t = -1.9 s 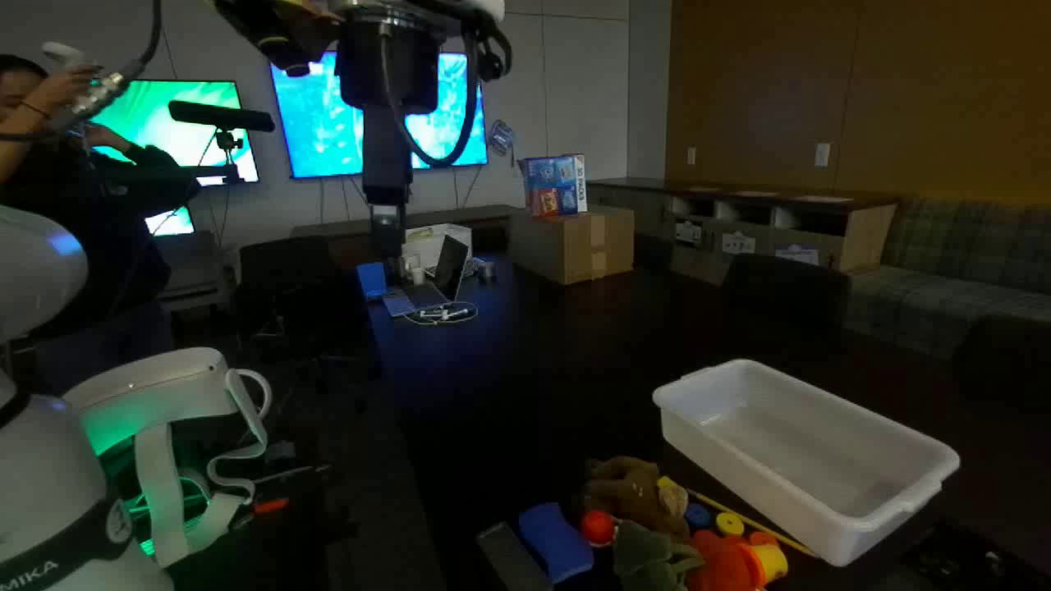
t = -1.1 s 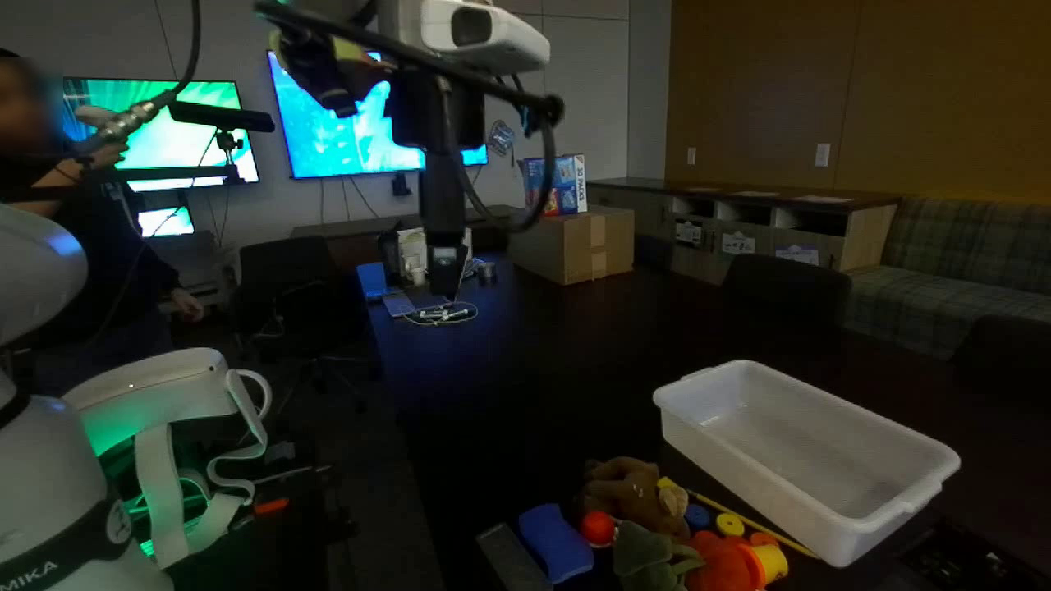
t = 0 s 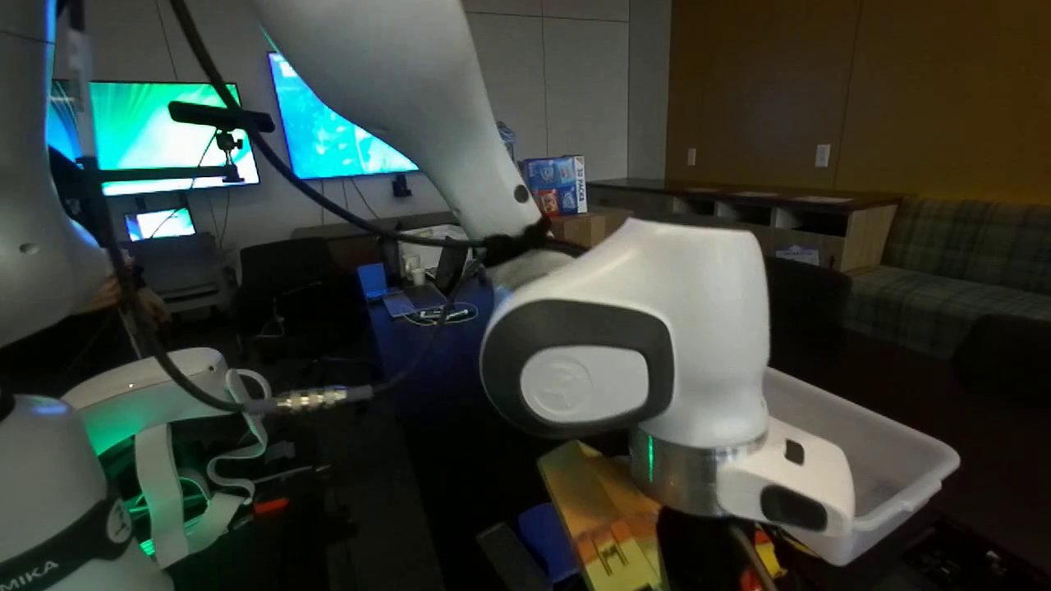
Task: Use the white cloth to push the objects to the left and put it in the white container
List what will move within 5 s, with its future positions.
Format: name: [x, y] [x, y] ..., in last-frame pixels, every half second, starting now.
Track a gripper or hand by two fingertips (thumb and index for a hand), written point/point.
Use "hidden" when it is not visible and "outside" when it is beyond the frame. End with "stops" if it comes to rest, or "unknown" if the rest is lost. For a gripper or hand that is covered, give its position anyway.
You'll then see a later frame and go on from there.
blue sponge: [555, 540] [555, 540] [555, 540] [555, 540] [555, 540] [555, 540] [555, 540] [555, 540] [555, 540] [556, 534] [563, 501]
grey block: [512, 560] [512, 560] [512, 560] [512, 560] [512, 560] [512, 560] [512, 560] [512, 560] [512, 560] [509, 553] [491, 518]
hand on the left: [125, 273]/[135, 282] [135, 285]/[149, 295] outside outside outside outside outside outside [118, 235]/[132, 245] [164, 242]/[182, 248] [214, 235]/[228, 243]
hand on the right: [161, 305]/[166, 322] [160, 307]/[165, 323] [159, 311]/[164, 327] [159, 319]/[163, 336] [160, 327]/[163, 345] [160, 329]/[164, 347] [160, 329]/[164, 347] [159, 327]/[162, 344] [157, 325]/[161, 341] [157, 323]/[161, 340] [165, 315]/[168, 330]
gripper: outside outside outside outside outside outside outside outside outside outside [539, 589]/[526, 577]

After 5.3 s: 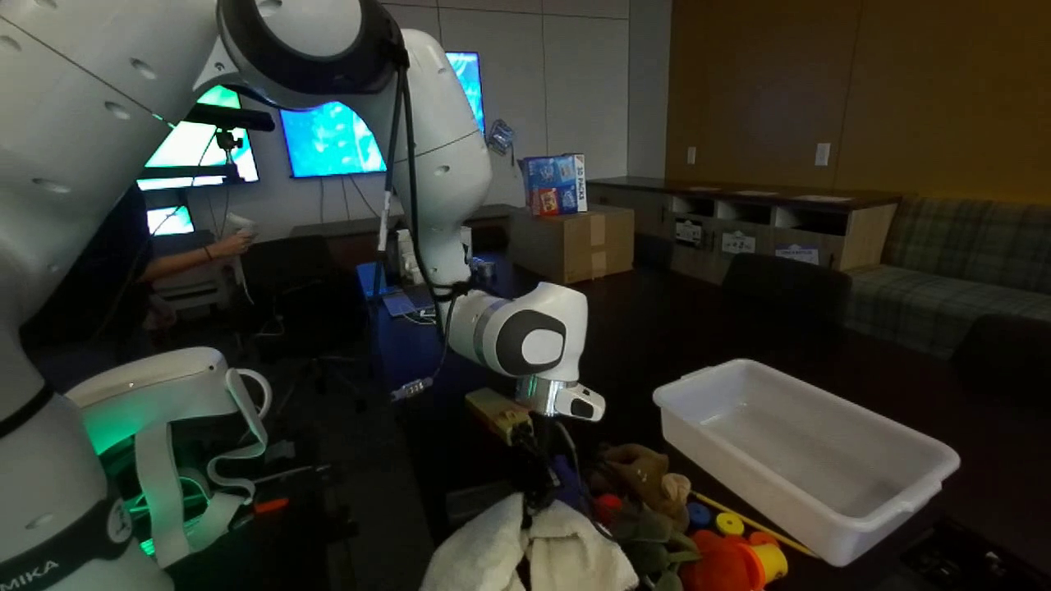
white cloth: [525, 558] [488, 485] [463, 427] [525, 430] [626, 468] [711, 517] hidden hidden hidden hidden hidden
blue sponge: [567, 484] [565, 460] [547, 443] [556, 447] [563, 450] stops
grey block: [481, 499] [458, 440] [453, 424] stops
hand on the left: [240, 231]/[253, 240] [240, 203]/[253, 206] [213, 166]/[225, 172] [156, 139]/[171, 147] [127, 142]/[144, 150] [149, 198]/[165, 207] [163, 247]/[179, 255] [148, 257]/[164, 264] [144, 257]/[158, 264] [157, 253]/[171, 260] [185, 244]/[201, 251]
gripper: [530, 530]/[522, 521] [483, 456]/[479, 449] [459, 394]/[456, 387] [512, 375]/[508, 366] [619, 416]/[613, 403] [823, 542]/[808, 518] outside outside outside outside outside

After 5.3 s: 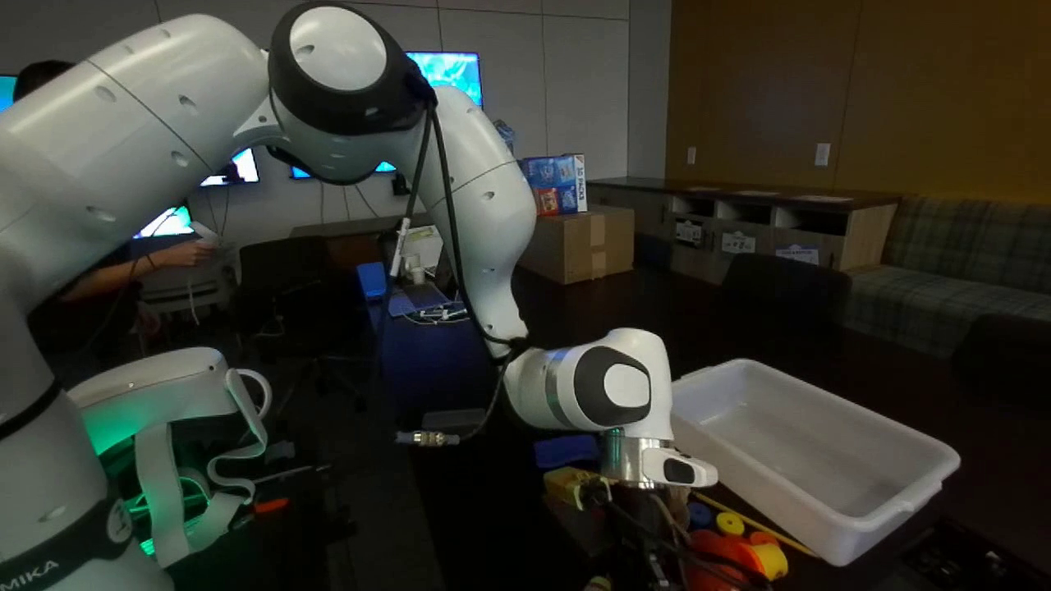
white cloth: hidden hidden [499, 525] [473, 469] [491, 446] [556, 466] [674, 532] [764, 583] hidden hidden [703, 583]
grey block: [583, 525] [578, 503] [559, 472] [530, 438] [519, 424] stops
brown plush toy: [642, 484] [643, 484] [643, 484] [642, 484] [642, 484] [642, 484] [642, 484] [642, 484] [642, 484] [642, 484] [629, 467]
plush radish with green leaves: [680, 552] [672, 547] [667, 546] [667, 548] [667, 548] [667, 548] [667, 548] [667, 548] [667, 548] [667, 548] [647, 534]
yellow tub with pink lid: [598, 584] [540, 527] [506, 492] hidden hidden [486, 427] stops
hand on the left: [200, 240]/[217, 246] [223, 238]/[237, 245] [240, 229]/[253, 235] [230, 200]/[243, 207] [188, 166]/[202, 174] [147, 153]/[162, 161] [159, 185]/[175, 193] [195, 230]/[213, 239] [187, 252]/[203, 258] [198, 248]/[214, 256] [222, 244]/[235, 252]
hand on the right: [153, 318]/[156, 333] outside outside outside [179, 305]/[183, 320] [180, 311]/[184, 328] [164, 321]/[167, 336] outside outside outside [156, 318]/[159, 333]
gripper: outside [570, 583]/[565, 576] [514, 507]/[512, 501] [477, 451]/[477, 446] [495, 415]/[494, 409] [562, 419]/[562, 410] [698, 502]/[693, 488] outside/[803, 589] outside outside outside

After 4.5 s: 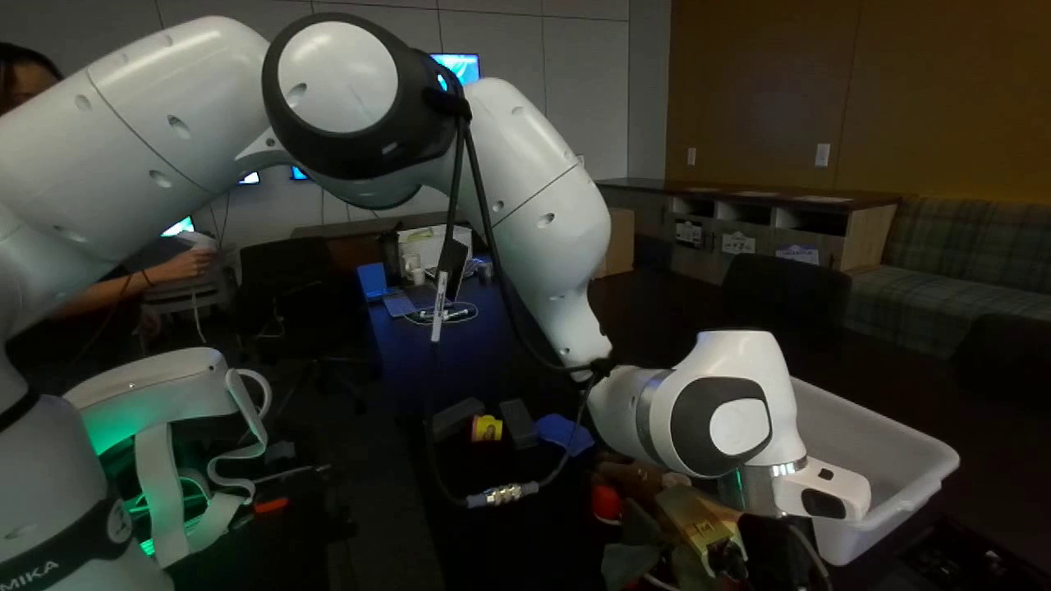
white cloth: hidden [703, 583] [634, 540] [560, 495] [514, 473] [544, 515] [599, 561] [663, 589] [742, 586] [764, 575] [746, 552]
blue sponge: [565, 435] [562, 432] [558, 415] [553, 397] [549, 384] [547, 385] hidden [545, 386] stops
grey block: [519, 424] [516, 422] [503, 408] [489, 393] [479, 382] stops
brown plush toy: [642, 484] [628, 466] [606, 442] [583, 417] [565, 400] stops
red ball: [604, 501] [587, 488] [558, 454] [528, 417] [506, 391] stops
plush radish with green leaves: [667, 548] [645, 533] [591, 491] [534, 446] [493, 417] [493, 430] [498, 449] [504, 461] stops
yellow tub with pink lid: [486, 427] [486, 427] [475, 424] [463, 421] stops
hand on the left: [199, 248]/[215, 256] [223, 243]/[237, 251] [227, 230]/[240, 237] [229, 216]/[243, 221] [221, 208]/[236, 213] [188, 217]/[203, 223] [191, 233]/[207, 240] [226, 247]/[242, 255] [241, 253]/[256, 260] [241, 255]/[254, 262] [240, 246]/[253, 253]
hand on the right: outside [156, 318]/[159, 333] outside outside outside [161, 322]/[164, 337] [156, 323]/[159, 338] [151, 325]/[154, 340] [150, 329]/[147, 347] [145, 337]/[145, 353] outside
gripper: outside outside [646, 531]/[639, 524] [560, 468]/[556, 463] [533, 443]/[529, 439] [570, 483]/[566, 477] outside/[645, 588] outside outside outside/[820, 583] [808, 571]/[806, 556]

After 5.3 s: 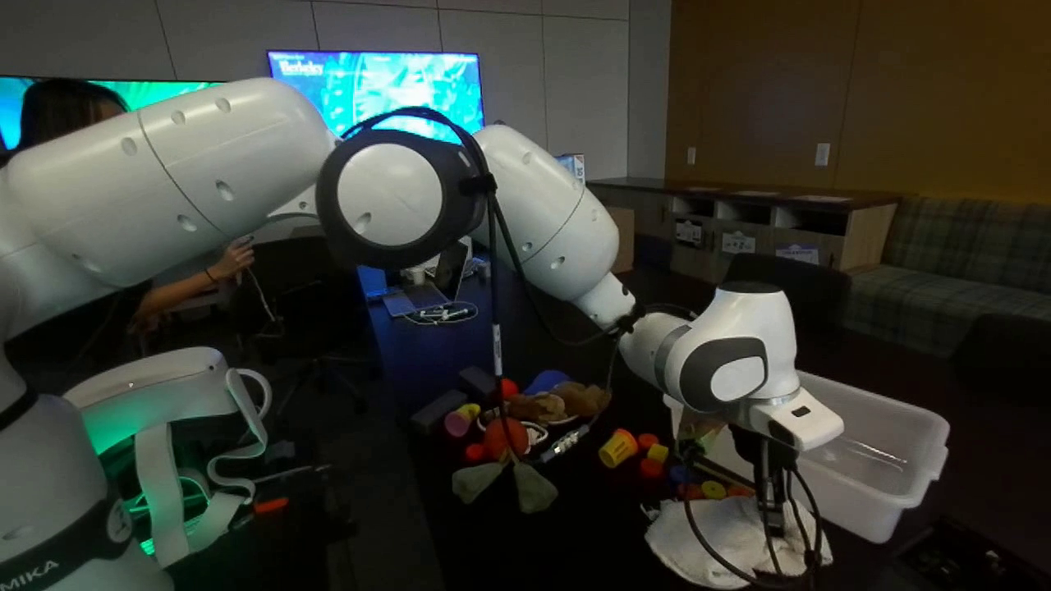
white cloth: [736, 540] [667, 483] [599, 443] [587, 440] [609, 456] [691, 527] [731, 541] [747, 524] [745, 499] [708, 466] [656, 423]
white plastic container: [806, 440] [806, 436] [806, 435] [806, 435] [806, 435] [806, 435] [806, 435] [806, 435] [805, 429] [805, 419] [806, 412]
blue sponge: [545, 386] [545, 386] [534, 379] [525, 373] stops
grey block: [479, 382] [479, 382] [472, 381] [462, 378] [452, 374] stops
brown plush toy: [558, 402] [558, 402] [543, 395] [531, 390] stops
red ball: [507, 391] [507, 391] [501, 385] [493, 379] [486, 376] stops
yellow tub with orange lid: [617, 447] [605, 439] [564, 412] [539, 400] stops
wooden stick: [747, 489] [740, 472] [741, 471] [741, 471] [741, 471] [741, 471] [741, 471] [738, 469] hidden hidden hidden
blue disc: [681, 474] hidden [631, 410] hidden hidden hidden hidden hidden [631, 410] [631, 410] hidden
yellow disc: [713, 489] hidden hidden hidden [575, 407] stops
hand on the left: [240, 241]/[253, 248] [248, 232]/[261, 239] [245, 220]/[258, 226] [228, 217]/[242, 222] [205, 220]/[220, 227] [217, 241]/[232, 247] [249, 256]/[262, 264] [268, 263]/[282, 269] [273, 259]/[285, 264] [268, 247]/[279, 252] [268, 226]/[278, 232]
gripper: [778, 540]/[777, 526] [701, 480]/[702, 469] [618, 433]/[619, 424] [577, 420]/[578, 411] [639, 460]/[641, 449] [730, 545]/[732, 530] [776, 560]/[778, 544] [791, 540]/[794, 525] [791, 514]/[793, 501] [752, 476]/[753, 464] [668, 426]/[669, 416]

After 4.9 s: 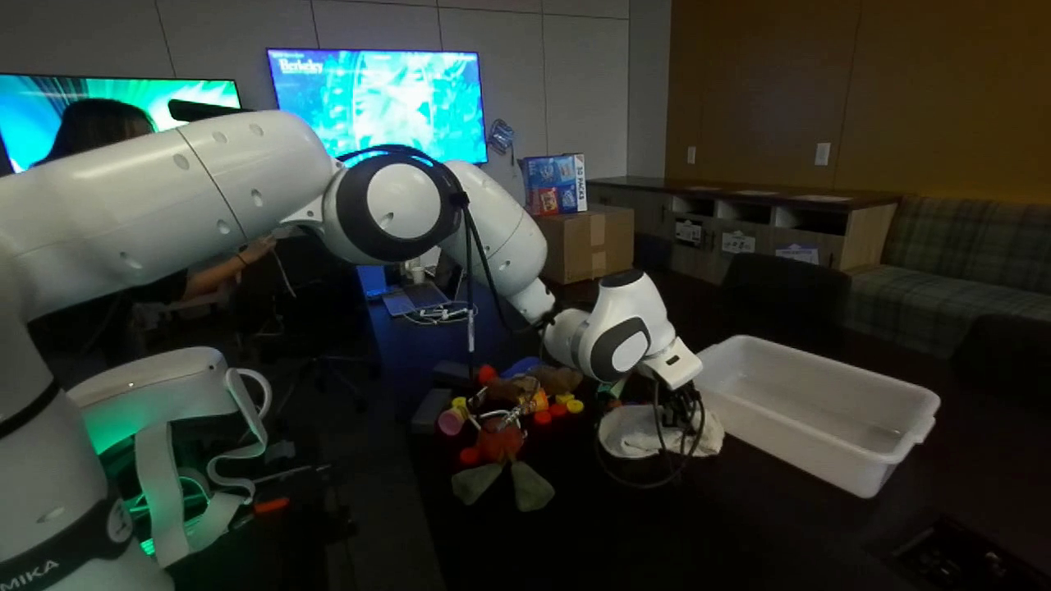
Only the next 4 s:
white cloth: [660, 432] [646, 399] [631, 367] [622, 337] [682, 342] [743, 348] [757, 369] [768, 391] [778, 414]
hand on the left: [266, 235]/[276, 241] [272, 200]/[283, 208] [278, 165]/[289, 174] [288, 134]/[299, 144] [340, 156]/[351, 164] [392, 178]/[404, 184] outside outside outside
gripper: [692, 437]/[693, 427] [613, 404]/[614, 394] [593, 372]/[594, 363] [625, 307]/[625, 298] [689, 269]/[689, 260] [750, 304]/[750, 292] [775, 341]/[778, 318] [787, 334]/[778, 311] [762, 343]/[738, 324]

